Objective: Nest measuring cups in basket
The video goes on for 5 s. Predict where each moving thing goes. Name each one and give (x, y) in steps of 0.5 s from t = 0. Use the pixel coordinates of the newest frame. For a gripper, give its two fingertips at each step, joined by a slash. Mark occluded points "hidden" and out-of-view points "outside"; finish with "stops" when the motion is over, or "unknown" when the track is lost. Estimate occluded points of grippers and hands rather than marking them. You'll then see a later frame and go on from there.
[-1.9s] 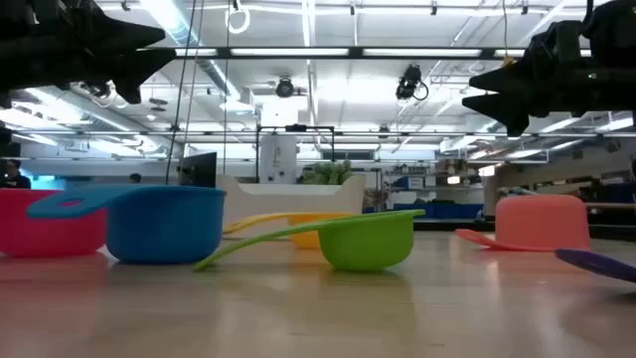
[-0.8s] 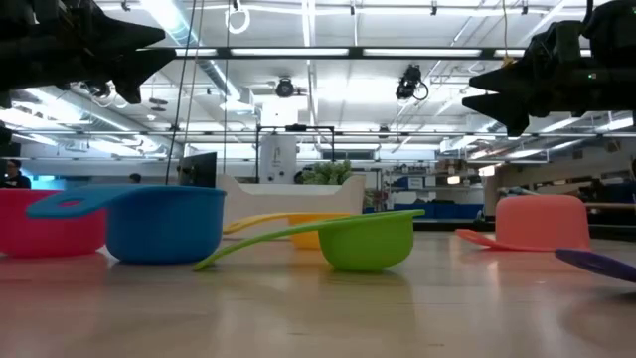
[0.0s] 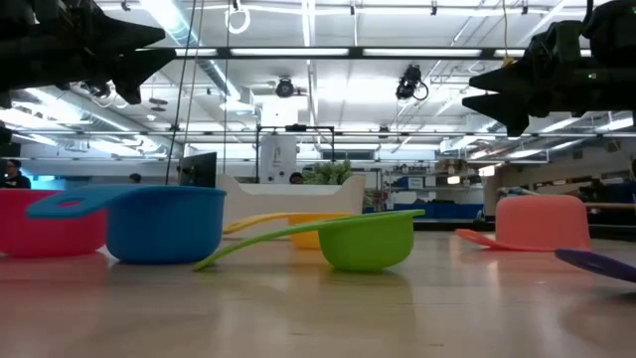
robot's left gripper: (178, 56)/(167, 37) (178, 56)/(168, 34) (187, 64)/(178, 44) (214, 62)/(204, 45) (262, 68)/(256, 53) (315, 86)/(313, 75) (374, 122)/(376, 117) (422, 155)/(423, 161) (454, 180)/(455, 192) (473, 189)/(472, 205) (479, 207)/(471, 232)
robot's right gripper: (468, 85)/(462, 102) (466, 87)/(462, 94) (466, 75)/(463, 88) (469, 69)/(462, 87) (468, 75)/(461, 92) (465, 75)/(459, 91) (465, 87)/(459, 102) (465, 85)/(460, 99) (463, 79)/(459, 93) stops

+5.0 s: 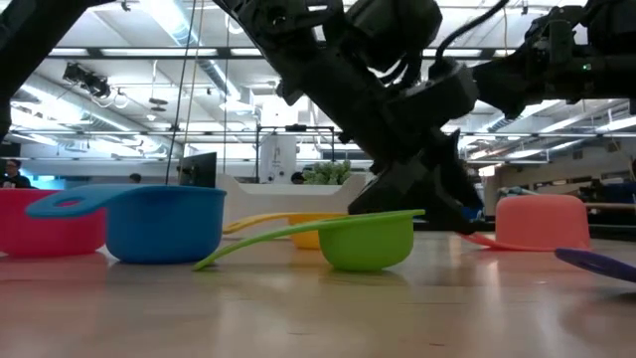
coral orange measuring cup: (536, 225) (537, 225) (538, 225) (539, 225) (541, 225) (526, 213) (521, 207) (482, 194) (456, 172) (430, 150) (408, 126)
robot's left gripper: (479, 207)/(471, 232) (487, 199)/(483, 219) (481, 212)/(470, 235) (482, 226)/(470, 248) (478, 233)/(472, 243) (478, 236)/(477, 237) (472, 195)/(472, 195) (439, 168)/(439, 168) (429, 152)/(429, 152) (419, 134)/(419, 134) (379, 97)/(379, 97)
robot's right gripper: (463, 76)/(459, 89) (463, 76)/(459, 89) (463, 77)/(459, 91) (463, 78)/(459, 92) (463, 78)/(459, 92) (463, 79)/(459, 93) (465, 82)/(459, 96) (458, 93)/(454, 103) (454, 86)/(452, 91) (457, 86)/(453, 90) (452, 52)/(449, 49)

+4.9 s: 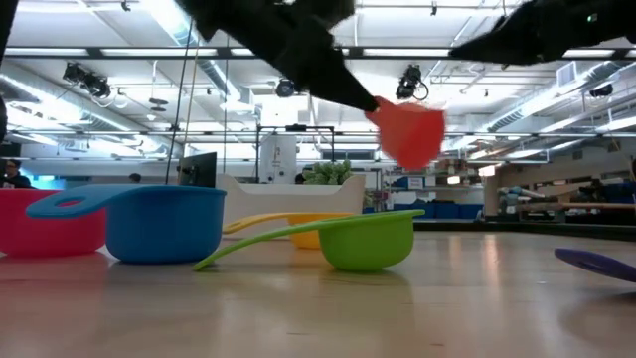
coral orange measuring cup: (409, 132) (402, 102) (411, 61) (416, 50) (420, 47) (423, 56) (426, 68) (426, 87) (409, 105) (436, 136) (470, 182)
robot's left gripper: (380, 105)/(380, 105) (379, 79)/(379, 78) (387, 32)/(388, 31) (389, 17)/(389, 16) (389, 14)/(389, 12) (389, 17)/(390, 11) (372, 37)/(375, 22) (339, 70)/(341, 64) (326, 78)/(329, 73) (301, 111)/(299, 108) (280, 129)/(276, 128)
robot's right gripper: (451, 54)/(448, 53) (448, 79)/(447, 66) (430, 81)/(435, 63) (419, 82)/(421, 65) (416, 82)/(416, 76) (417, 81)/(417, 79) (423, 95)/(423, 93) (425, 120)/(425, 119) (414, 134)/(414, 134) (447, 152)/(446, 152) (496, 199)/(495, 199)

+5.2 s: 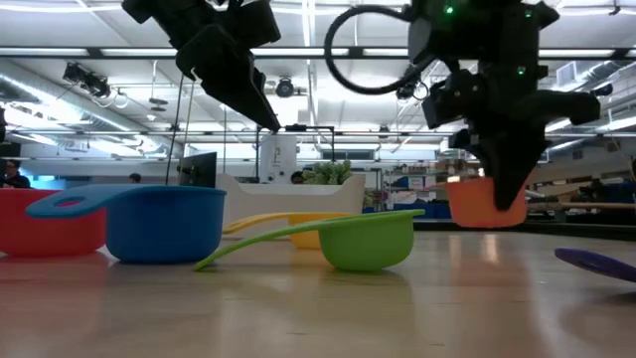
coral orange measuring cup: (483, 202) (483, 212) (473, 213) (468, 216) (463, 219) stops
robot's left gripper: (279, 130)/(275, 128) (274, 135)/(270, 133) (275, 134)/(271, 132) (275, 134)/(272, 131) (280, 130)/(278, 126) (267, 128)/(262, 119) (244, 116)/(242, 97) (237, 103)/(245, 77) (227, 131)/(246, 111) (223, 123)/(245, 102) (186, 162)/(203, 156)
robot's right gripper: (503, 210)/(503, 210) (507, 220)/(506, 220) (497, 220)/(495, 220) (484, 232)/(482, 232) (493, 230)/(481, 229) (492, 187)/(471, 187) (452, 149)/(440, 147) (455, 114)/(446, 111) (476, 103)/(460, 101) (486, 95)/(466, 94) (485, 85)/(464, 86)

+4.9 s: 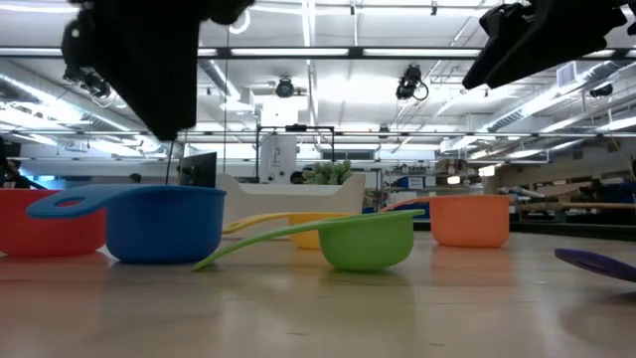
blue measuring cup: (151, 221) (151, 221) (151, 221) (154, 221) (158, 221) (160, 222) (197, 206) (274, 171) (372, 126) (421, 122) (434, 133)
yellow measuring cup: (308, 229) (308, 229) (308, 229) (316, 229) (324, 230) stops
robot's left gripper: (176, 143)/(193, 133) (199, 183)/(217, 179) (201, 195)/(219, 193) (201, 214)/(215, 215) (193, 216)/(194, 216) (159, 216)/(157, 216) (177, 210)/(173, 211) (273, 134)/(271, 134) (383, 111)/(383, 111) (428, 126)/(428, 126) (439, 130)/(439, 130)
robot's right gripper: (488, 87)/(467, 87) (486, 108)/(465, 106) (487, 104)/(465, 103) (487, 100)/(464, 100) (489, 100)/(465, 101) (489, 100)/(465, 101) (492, 107)/(469, 107) (511, 134)/(490, 132) (539, 174)/(521, 168) (545, 199)/(530, 194) (513, 212)/(506, 210)

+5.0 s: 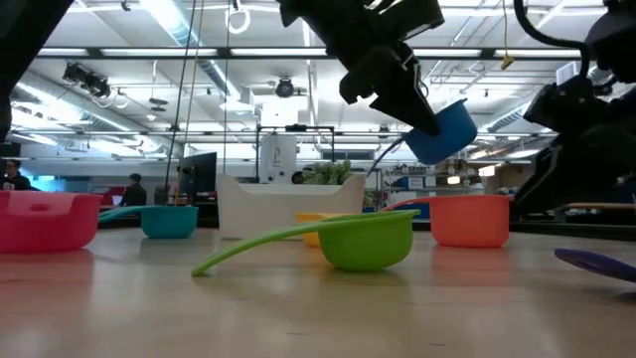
coral orange measuring cup: (463, 219) (456, 220) (448, 220) (447, 220) (446, 220) (446, 220) (446, 220) (449, 220) (450, 220) (454, 220) (462, 221)
blue measuring cup: (434, 133) (439, 152) (444, 156) (444, 170) (443, 184) (444, 201) (445, 214) (448, 214) (450, 214) (454, 214) (462, 214)
robot's left gripper: (439, 130)/(439, 130) (441, 149)/(441, 150) (446, 153)/(445, 153) (441, 182)/(441, 182) (440, 187)/(438, 188) (440, 172)/(436, 177) (405, 170)/(398, 176) (402, 186)/(391, 203) (402, 184)/(390, 203) (415, 184)/(404, 205) (426, 176)/(417, 198)
robot's right gripper: (513, 212)/(506, 210) (501, 206)/(491, 207) (492, 202)/(484, 205) (503, 207)/(494, 211) (504, 207)/(494, 211) (504, 207)/(494, 211) (505, 211)/(495, 215) (482, 216)/(484, 214) (477, 220)/(477, 216) (462, 207)/(460, 205) (457, 207)/(454, 205)

